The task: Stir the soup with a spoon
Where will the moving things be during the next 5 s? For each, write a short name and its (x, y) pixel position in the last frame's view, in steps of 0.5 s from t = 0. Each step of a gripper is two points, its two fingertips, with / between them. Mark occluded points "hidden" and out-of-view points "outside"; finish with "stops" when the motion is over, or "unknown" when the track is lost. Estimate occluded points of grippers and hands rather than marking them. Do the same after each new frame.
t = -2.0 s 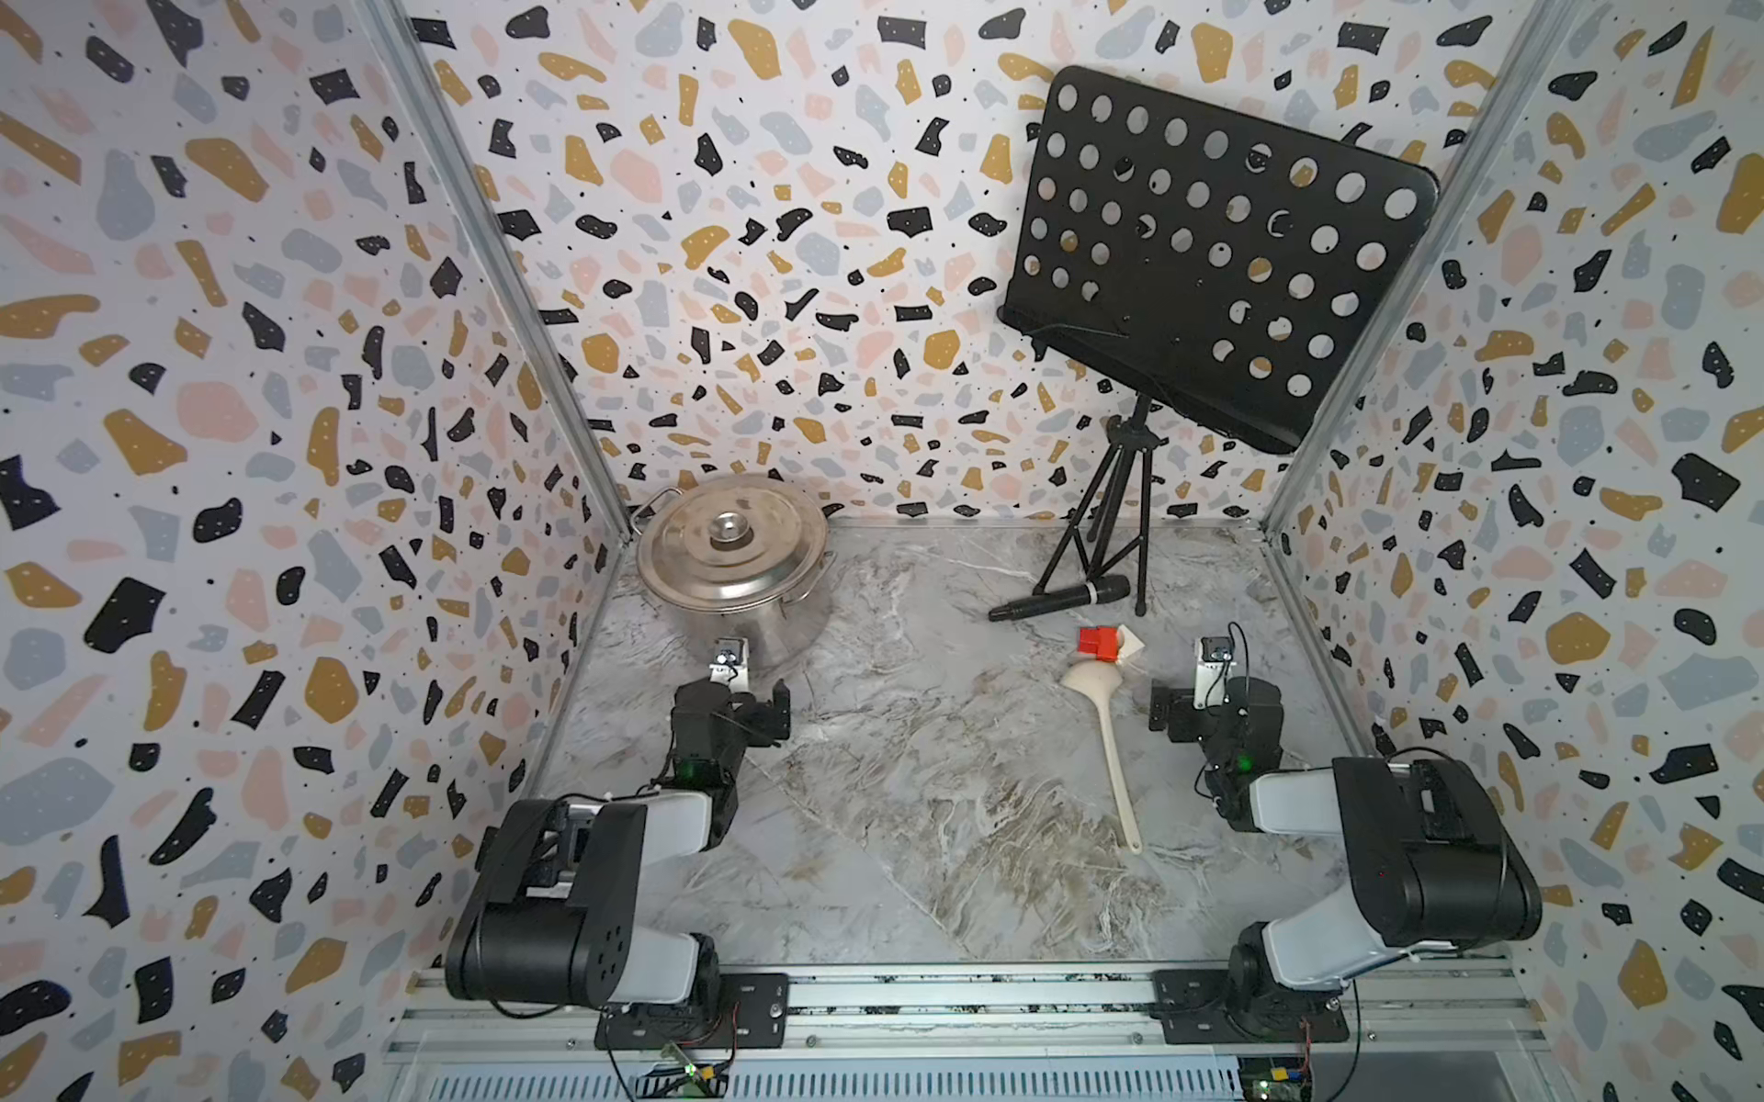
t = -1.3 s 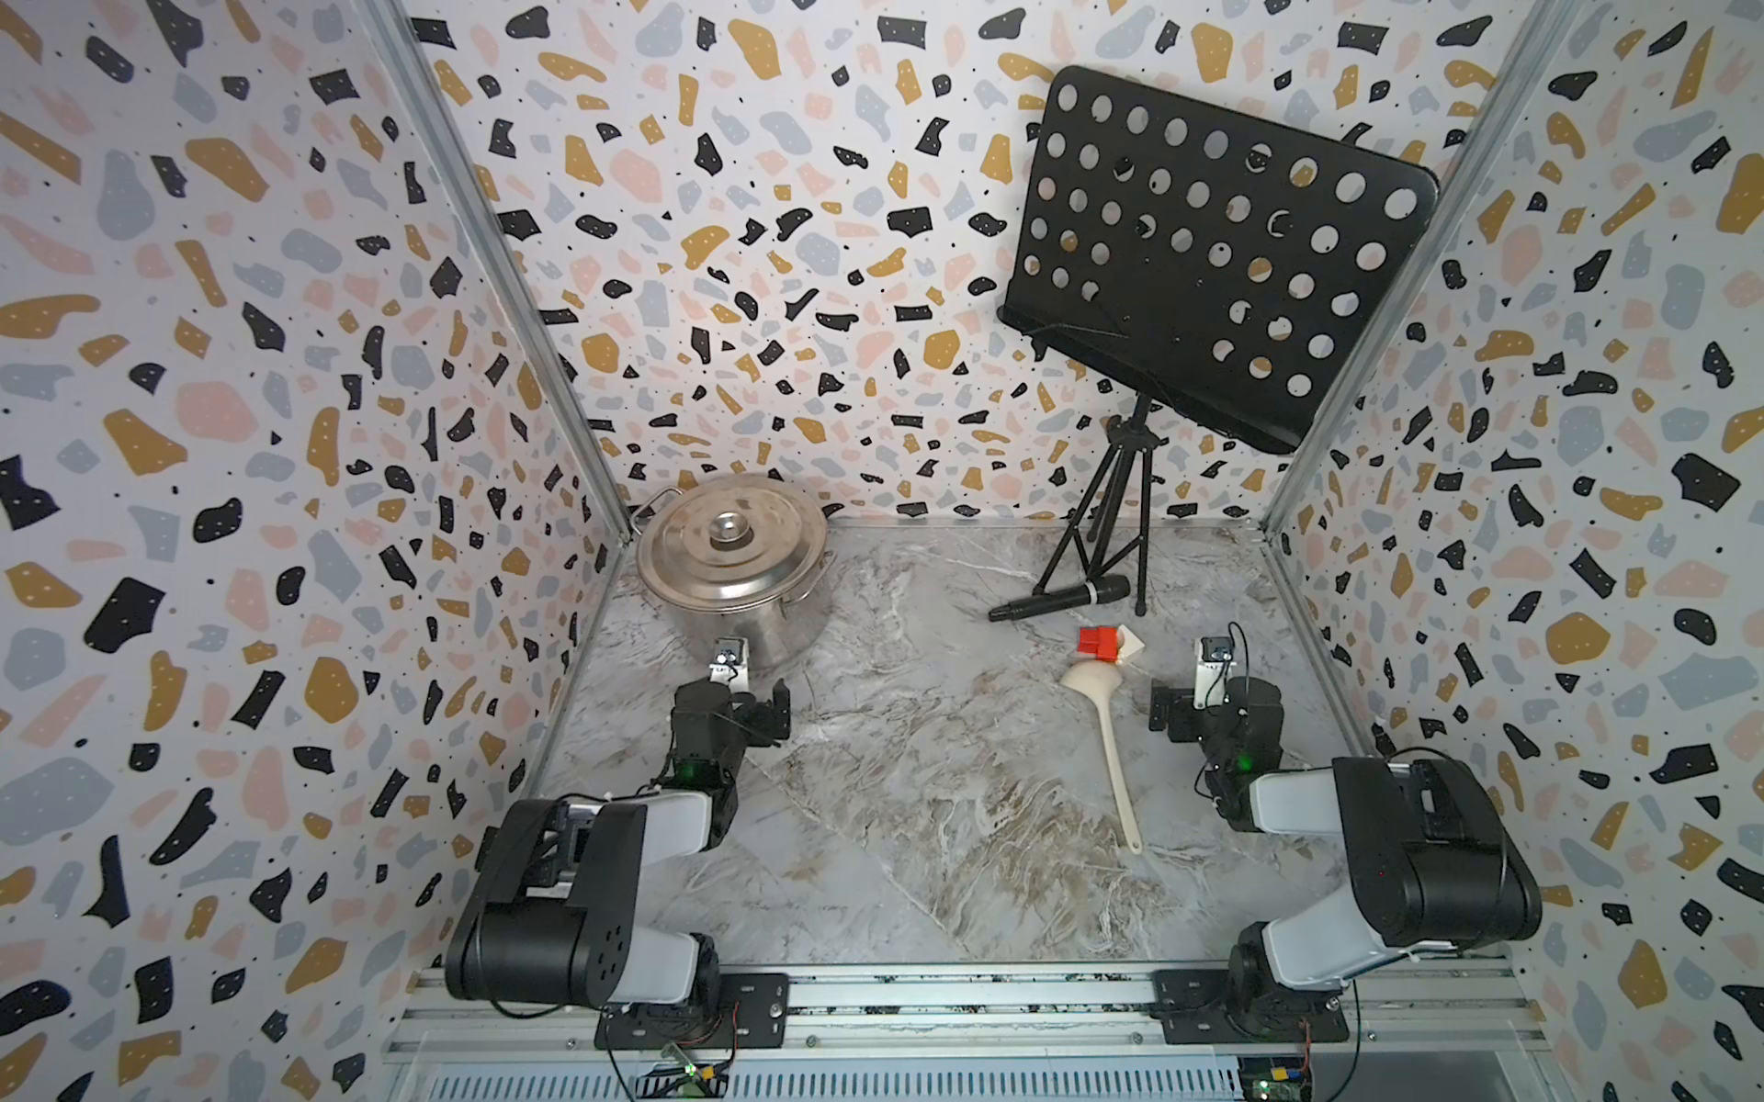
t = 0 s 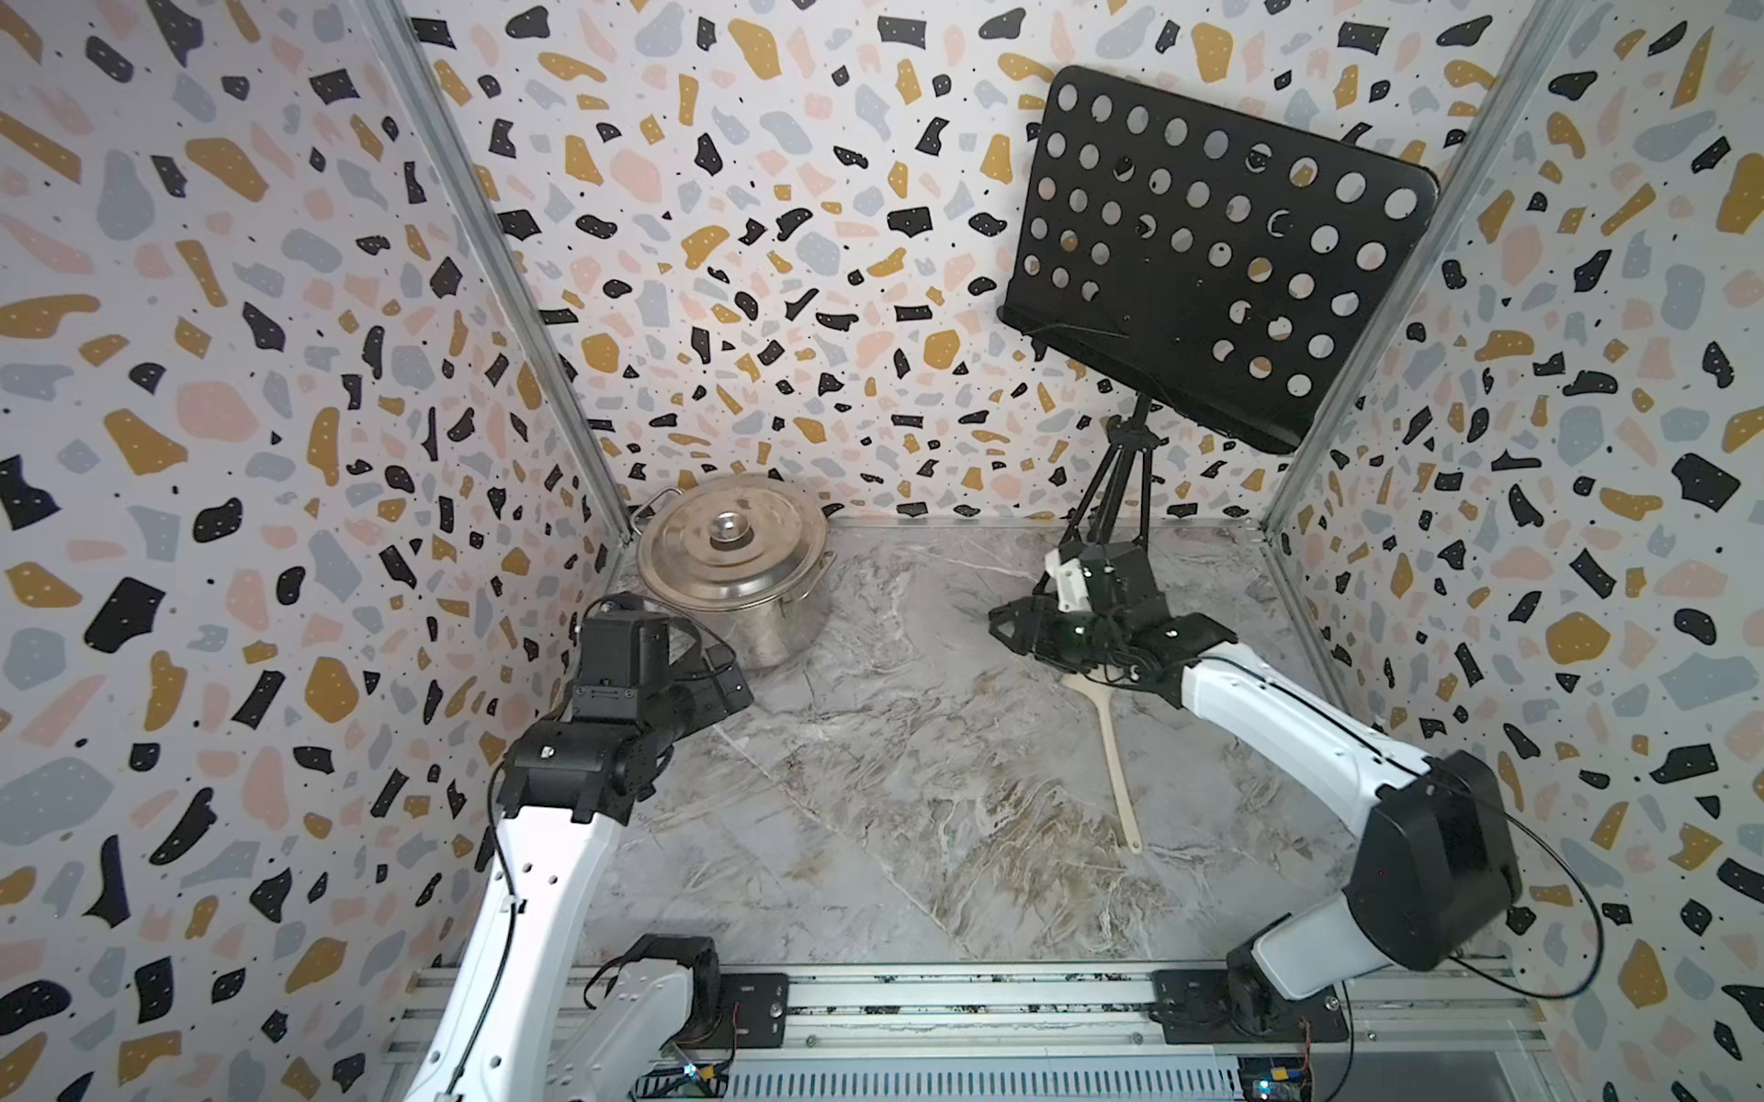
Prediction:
steel stock pot: (741, 576) (741, 576) (741, 576) (741, 576) (746, 583) (824, 648) (936, 712) (975, 740) stops
round steel lid: (730, 540) (730, 540) (730, 540) (730, 540) (737, 545) (818, 609) (935, 674) (977, 708) (989, 716) stops
robot's left gripper: (662, 701)/(736, 665) (678, 706)/(735, 658) (664, 709)/(723, 667) (645, 710)/(711, 670) (630, 713)/(701, 674) (639, 699)/(717, 658) (675, 714)/(744, 665) (747, 723)/(820, 690) (916, 688)/(993, 709) (955, 688)/(1020, 726) (974, 688)/(1025, 721)
robot's right gripper: (991, 626)/(1021, 639) (848, 584)/(871, 599) (808, 584)/(827, 599) (801, 573)/(812, 583) (807, 581)/(812, 586) (905, 644)/(909, 649) (1055, 720)/(1059, 726) (1088, 785)/(1093, 790) (1137, 748)/(1177, 766) (1163, 736)/(1215, 749) (1166, 736)/(1217, 748)

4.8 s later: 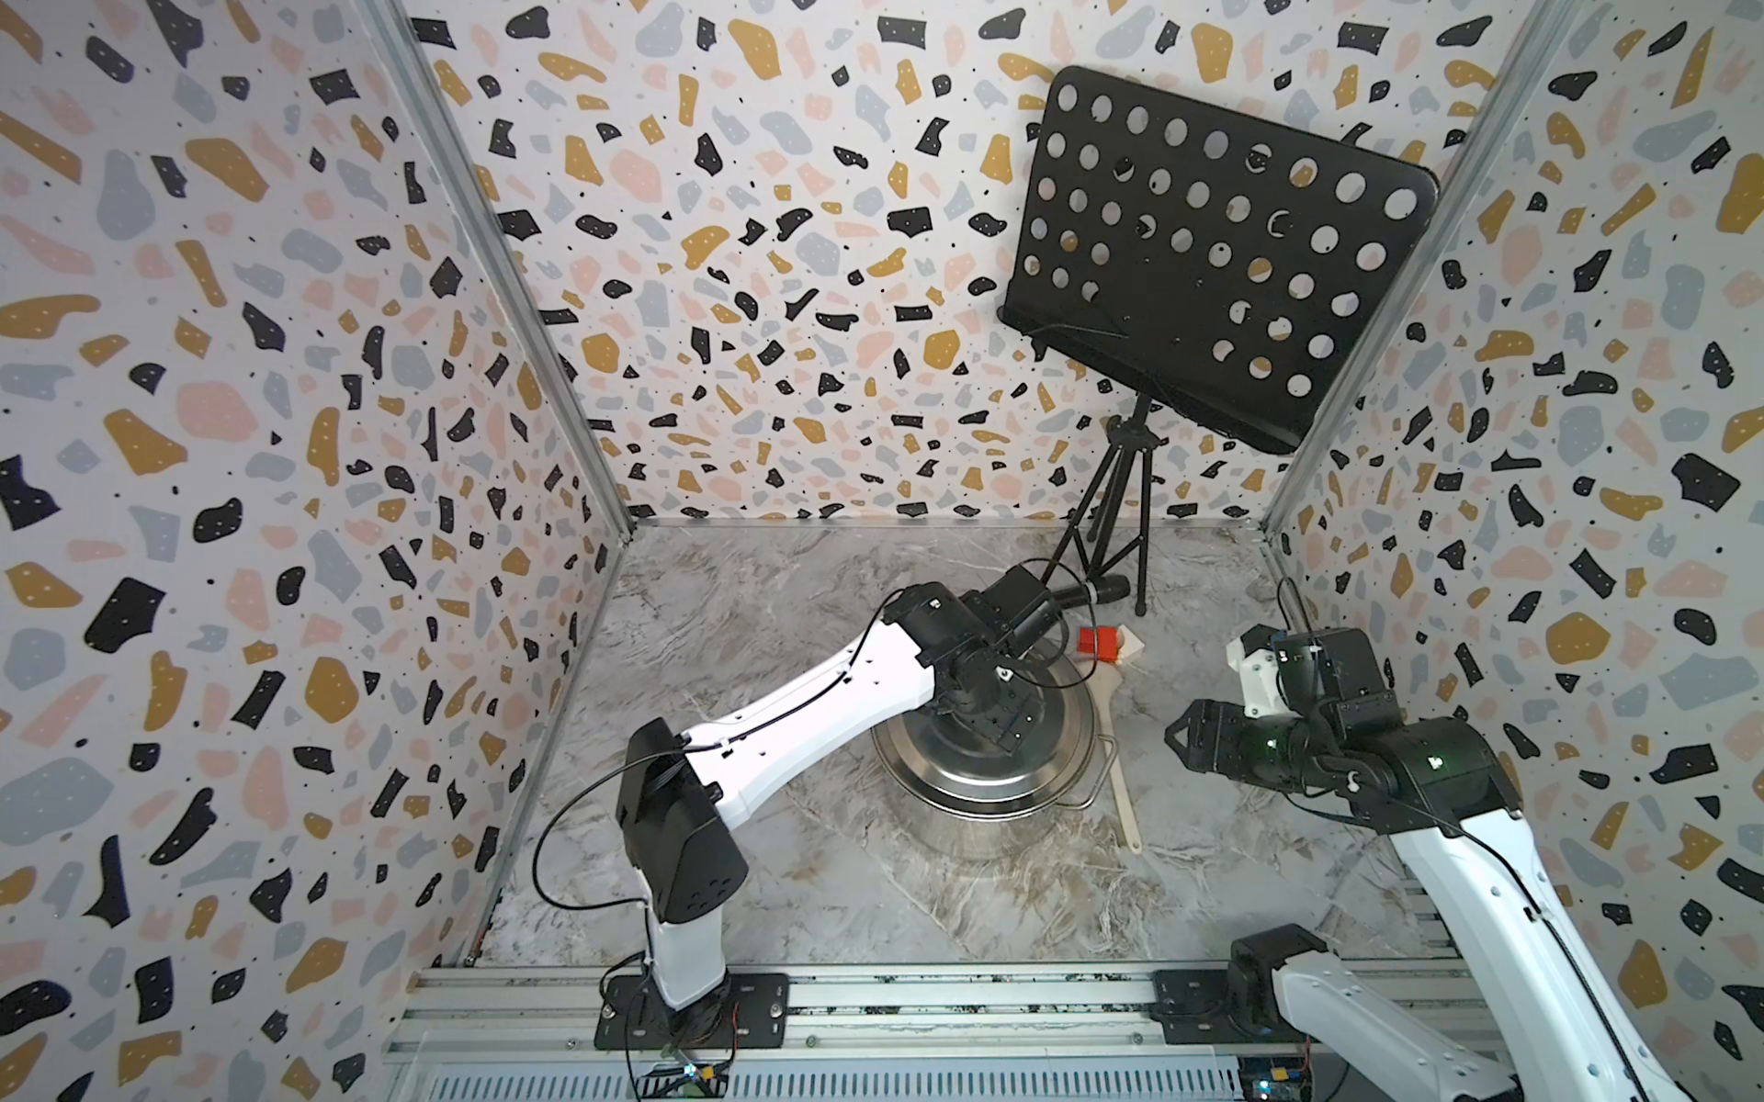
round steel lid: (989, 716) (991, 716) (999, 702) (793, 630) (683, 713) (689, 741) stops
robot's left gripper: (962, 687)/(1022, 726) (979, 691)/(1015, 715) (989, 675)/(1024, 697) (784, 564)/(832, 566) (633, 729)/(674, 712) (667, 724)/(701, 706) (674, 728)/(709, 708) (646, 691)/(710, 654) (758, 643)/(828, 624) (785, 666)/(848, 655) (808, 655)/(864, 646)
robot's right gripper: (1165, 735)/(1217, 748) (1169, 736)/(1218, 748) (1174, 735)/(1220, 747) (1172, 738)/(1219, 748) (1149, 733)/(1194, 741) (1142, 734)/(1185, 742) (1139, 755)/(1184, 764) (1111, 779)/(1154, 784) (1098, 757)/(1131, 760) (1083, 737)/(1101, 740) (1104, 735)/(1109, 736)

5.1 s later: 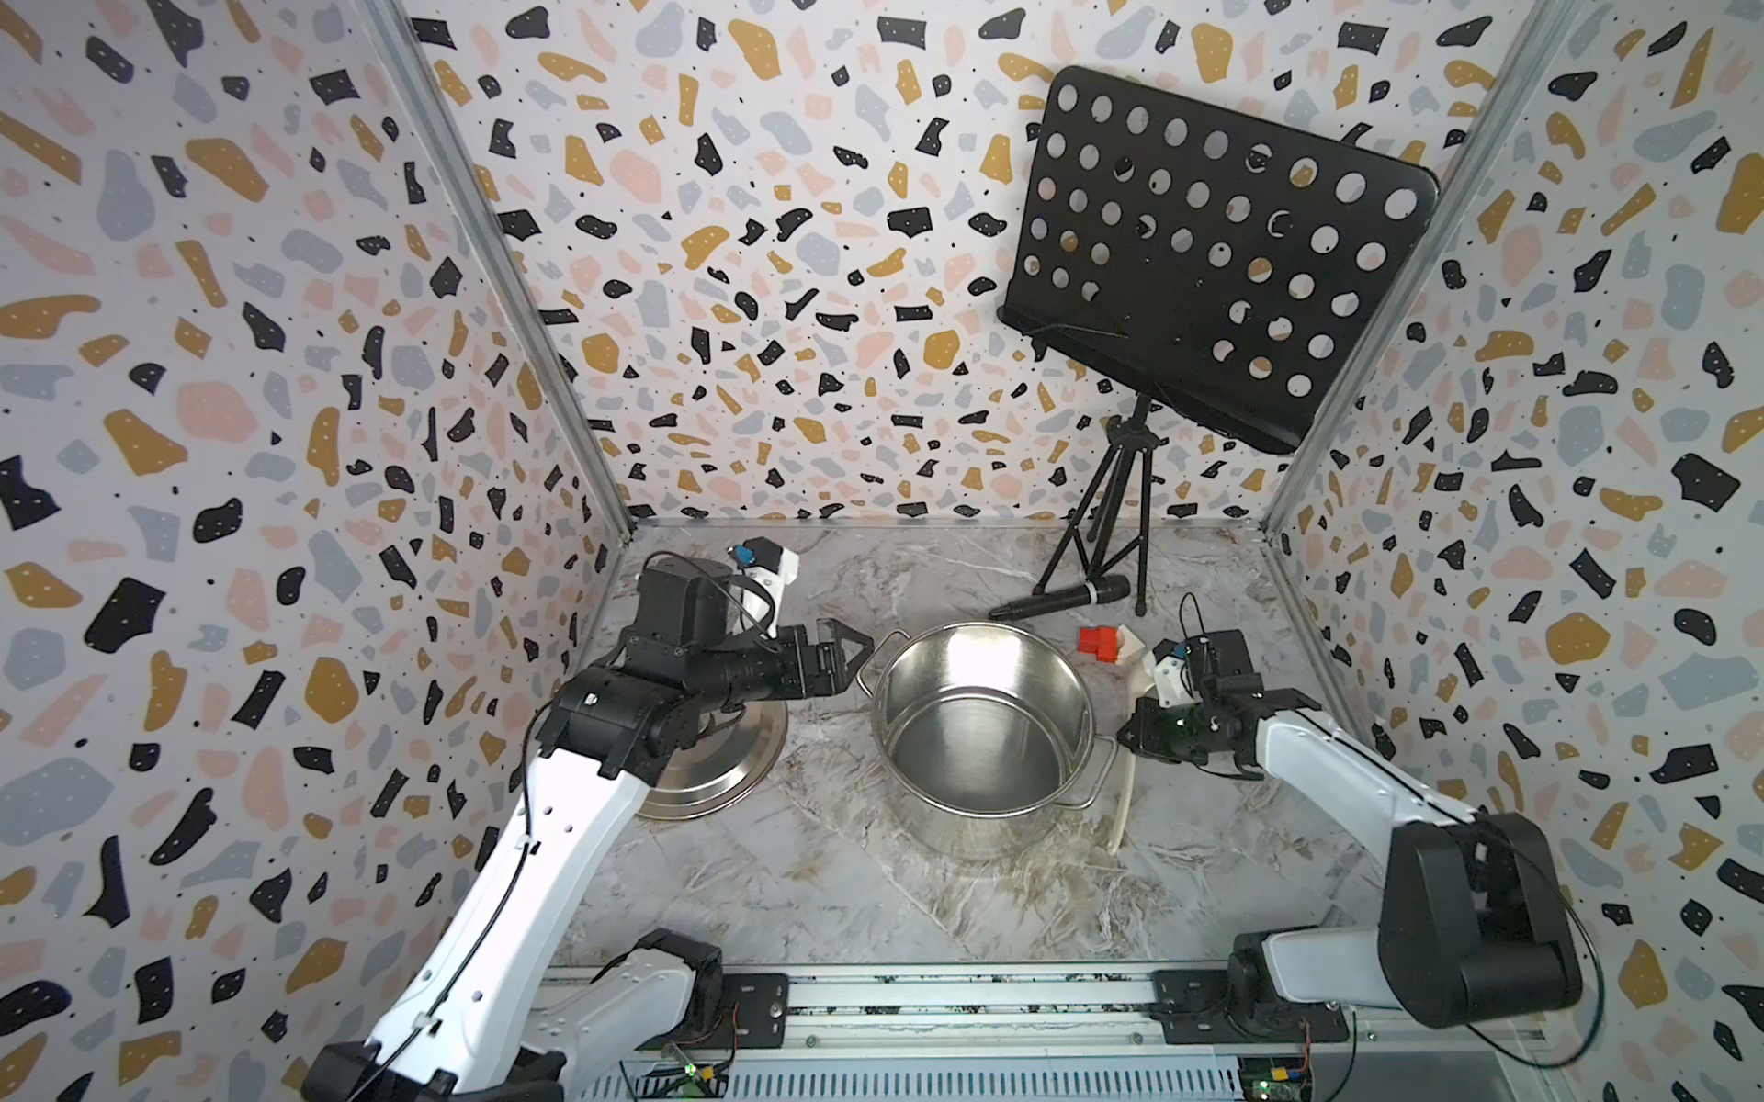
cream soup spoon: (1130, 747) (1118, 688) (1091, 664) (1057, 684) (1056, 693) (994, 703) (937, 758) (919, 730) (957, 695) (1007, 708) (996, 762)
robot's left gripper: (814, 648)/(873, 643) (929, 642)/(971, 716) (1024, 706)/(1029, 799) (1067, 748)/(1063, 793) (1081, 765)/(1081, 768) (1055, 710)/(1056, 714) (1006, 708)/(1008, 711) (955, 650)/(958, 652) (1004, 598)/(1006, 600) (1086, 639)/(1088, 641) (1075, 724)/(1076, 727)
robot's right gripper: (1119, 736)/(1125, 738) (1158, 654)/(1163, 657) (1062, 640)/(1064, 645) (1037, 664)/(1038, 670) (1032, 674)/(1034, 681) (1060, 669)/(1068, 710) (1111, 739)/(1134, 770) (1117, 748)/(1143, 777) (1136, 734)/(1183, 765) (1167, 737)/(1224, 773) (1171, 731)/(1230, 768)

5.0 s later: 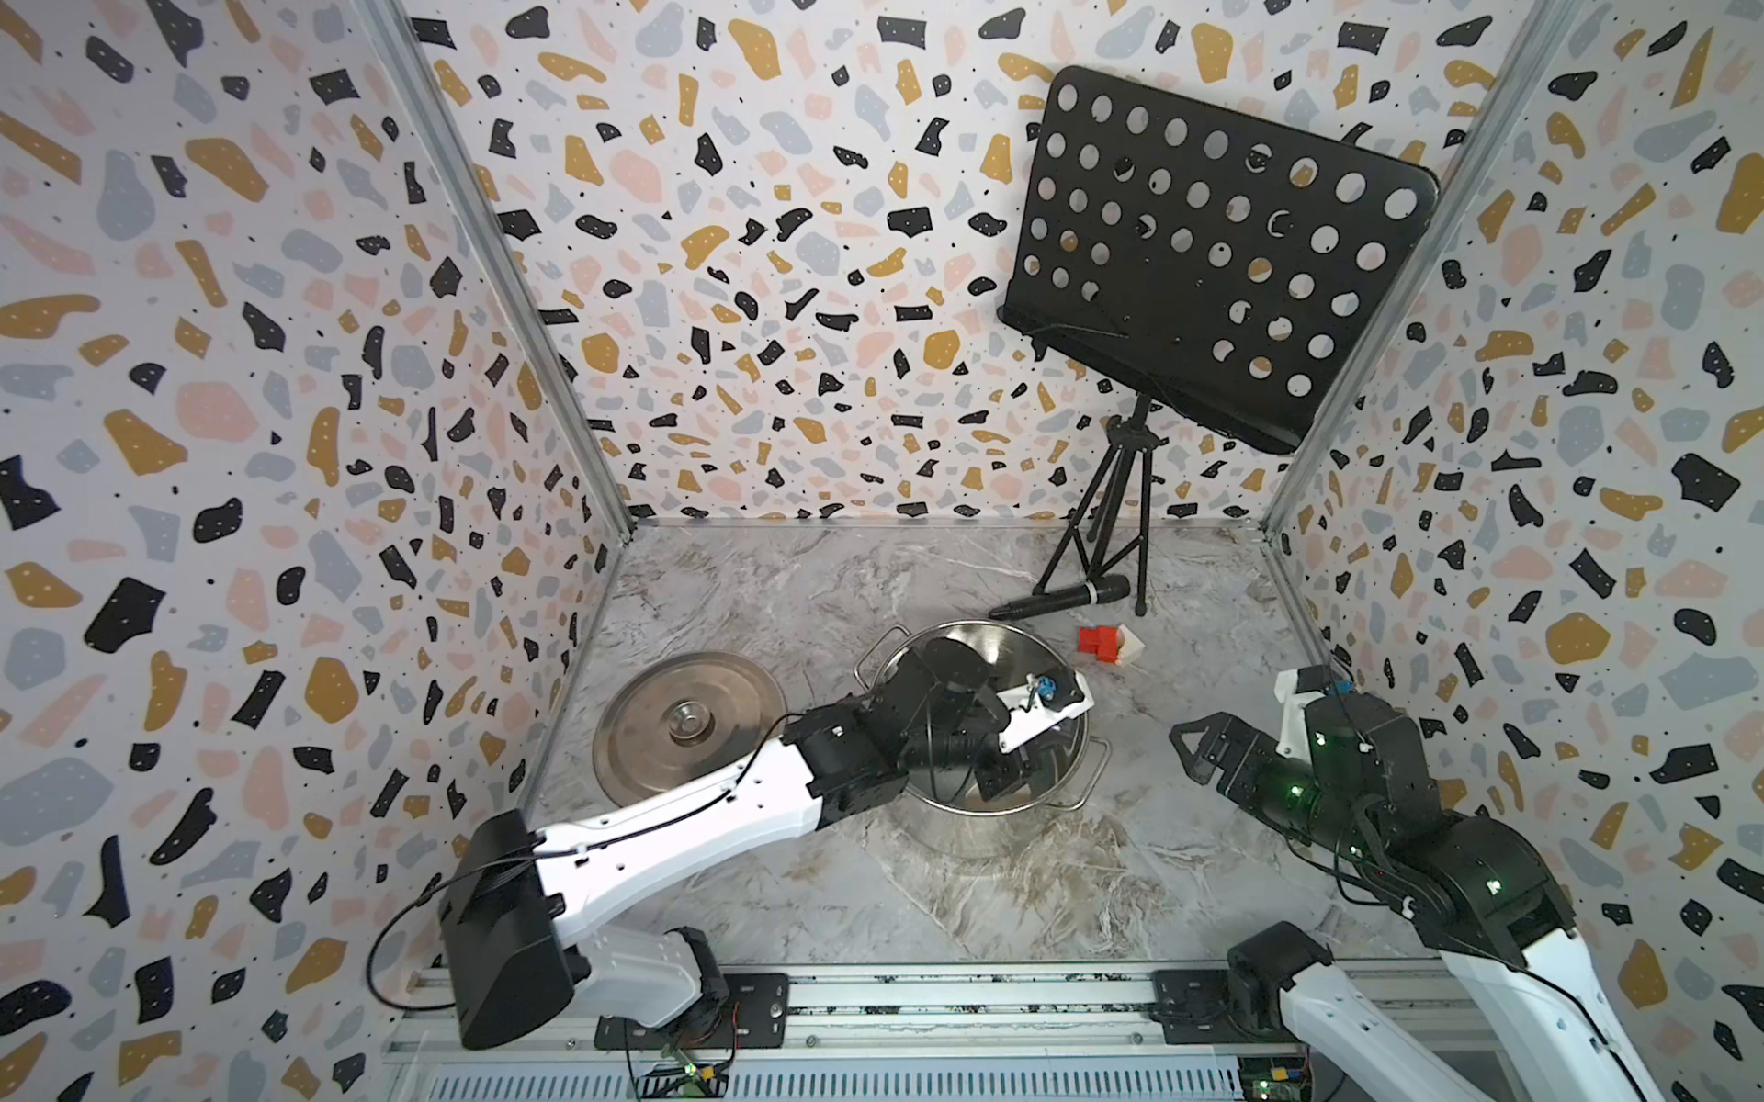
cream soup spoon: (995, 766) (922, 736) (954, 722) (1008, 741) (979, 770) (920, 729) (963, 676) (1010, 733) (974, 759) (913, 721) (962, 681)
robot's left gripper: (1069, 728)/(1070, 731) (962, 662)/(963, 664) (996, 590)/(998, 592) (1086, 650)/(1088, 653) (1059, 743)/(1060, 746) (955, 650)/(957, 652) (1000, 575)/(1002, 577) (1104, 654)/(1105, 657) (1058, 727)/(1059, 730) (946, 630)/(948, 632) (1008, 585)/(1010, 586)

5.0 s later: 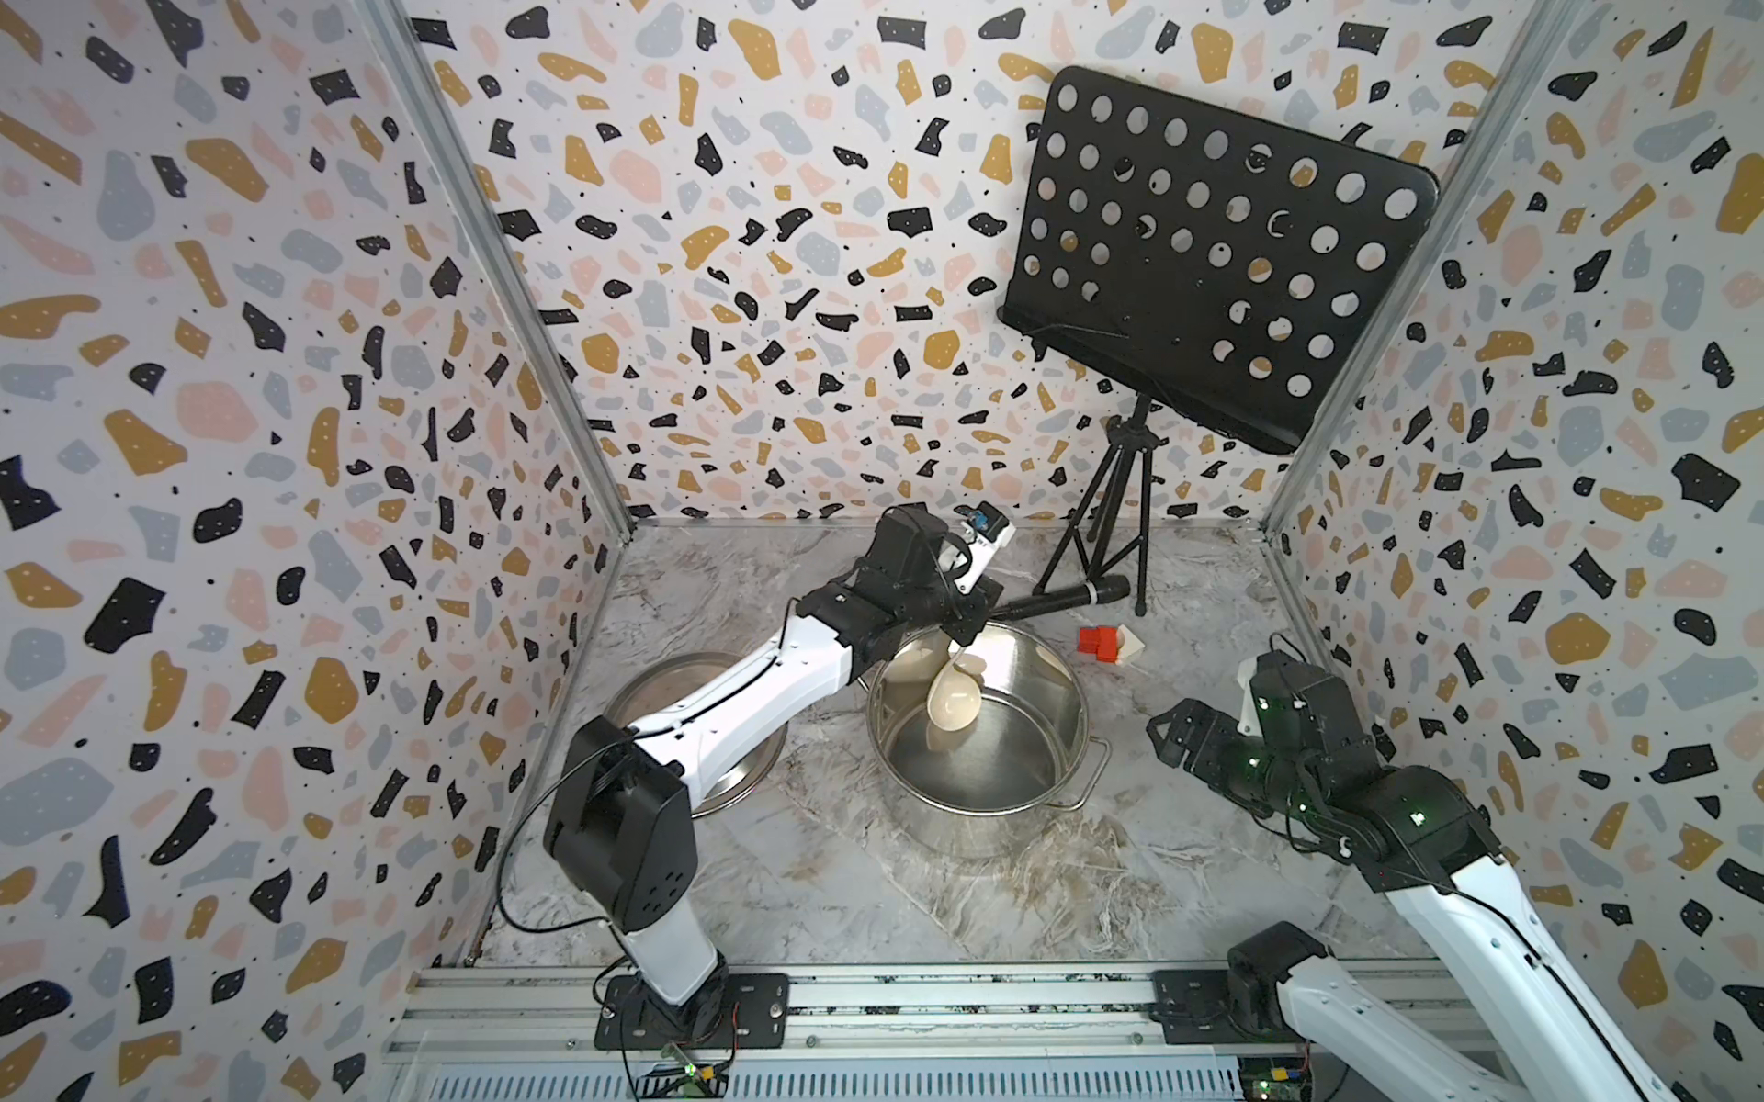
cream soup spoon: (956, 678) (1039, 730) (1003, 769) (910, 725) (965, 672) (1027, 748) (971, 774) (923, 722) (981, 697) (1018, 754) (954, 769)
robot's left gripper: (1001, 583)/(1003, 585) (1102, 644)/(1103, 646) (1072, 731)/(1073, 733) (951, 640)/(953, 642) (1009, 577)/(1011, 579) (1114, 671)/(1116, 674) (1039, 745)/(1040, 748) (942, 634)/(944, 636) (1021, 587)/(1023, 589) (1101, 687)/(1102, 689) (1018, 731)/(1019, 734)

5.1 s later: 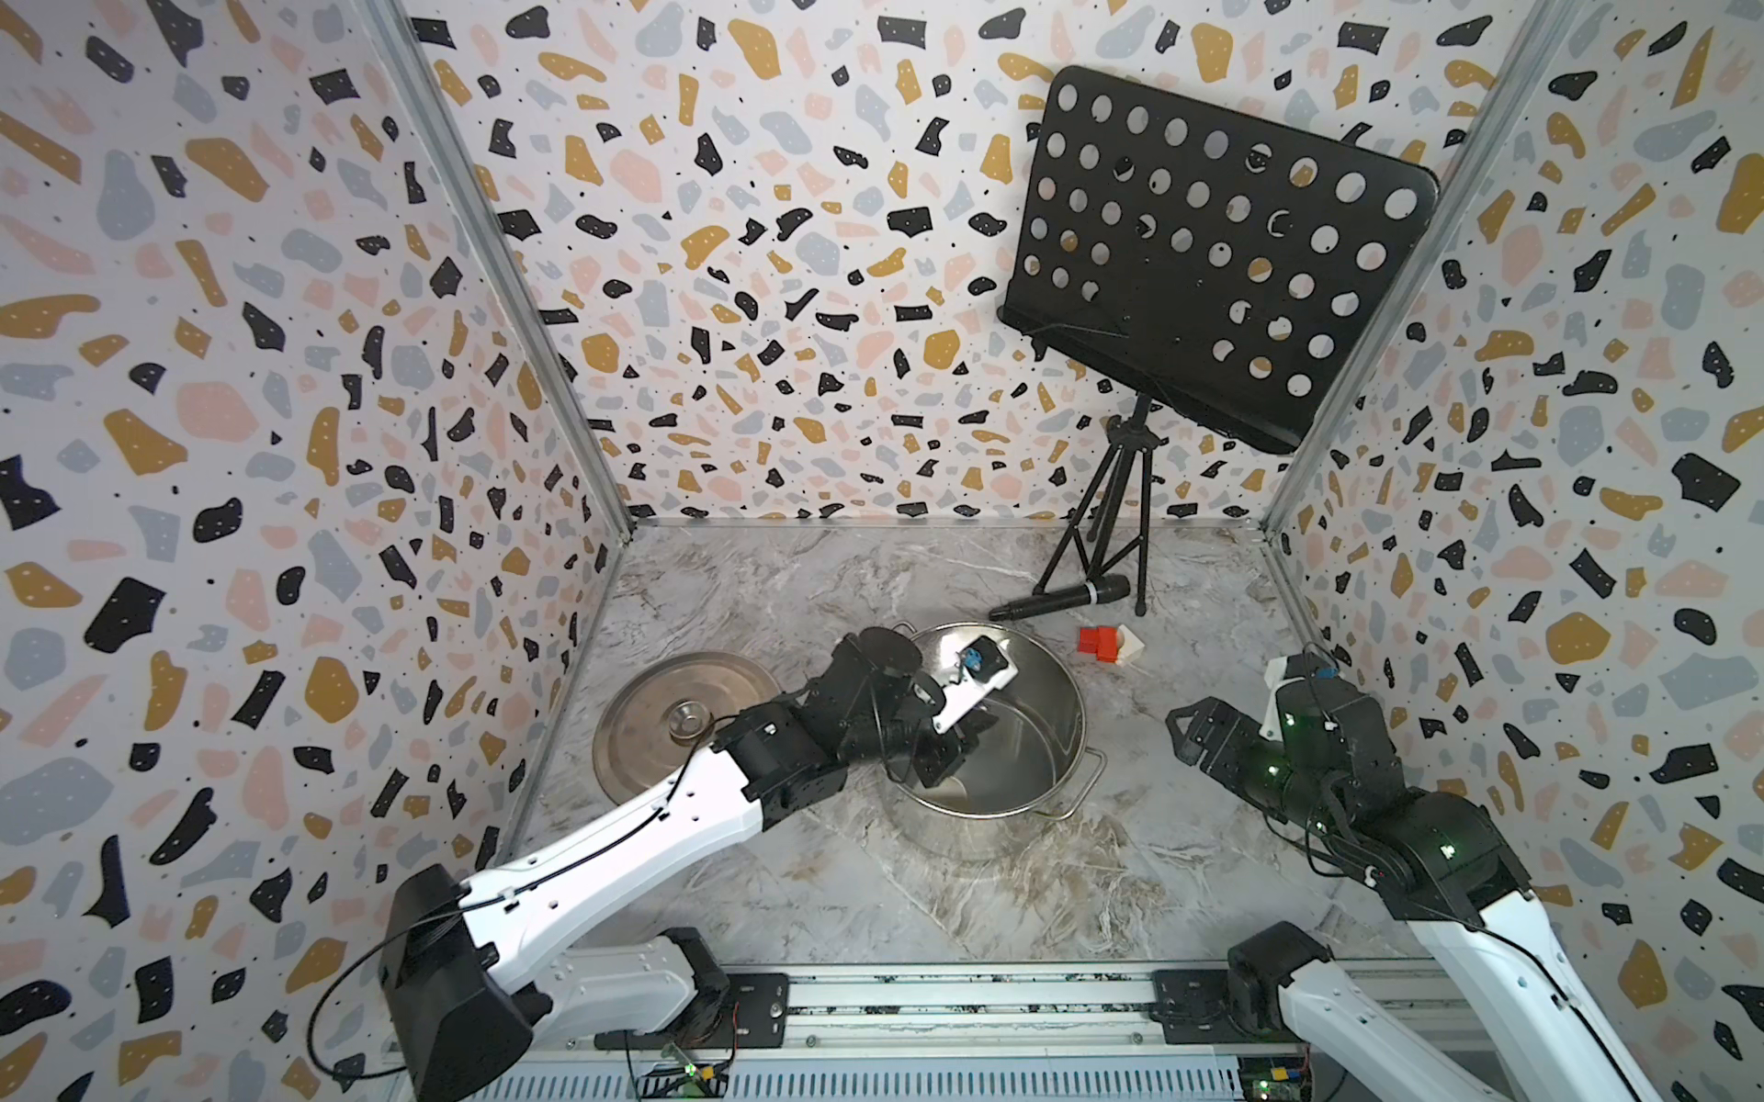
cream soup spoon: (937, 769) (929, 692) (1023, 719) (1009, 774) (924, 740) (942, 691) (938, 693) (923, 709) (907, 725) (973, 683) (1042, 757)
robot's left gripper: (995, 711)/(996, 713) (961, 600)/(963, 601) (1077, 635)/(1078, 637) (1080, 741)/(1082, 744) (947, 662)/(949, 664) (976, 588)/(978, 590) (1090, 663)/(1091, 666) (1050, 736)/(1051, 739) (947, 638)/(950, 639) (1025, 600)/(1026, 602) (1113, 689)/(1115, 692)

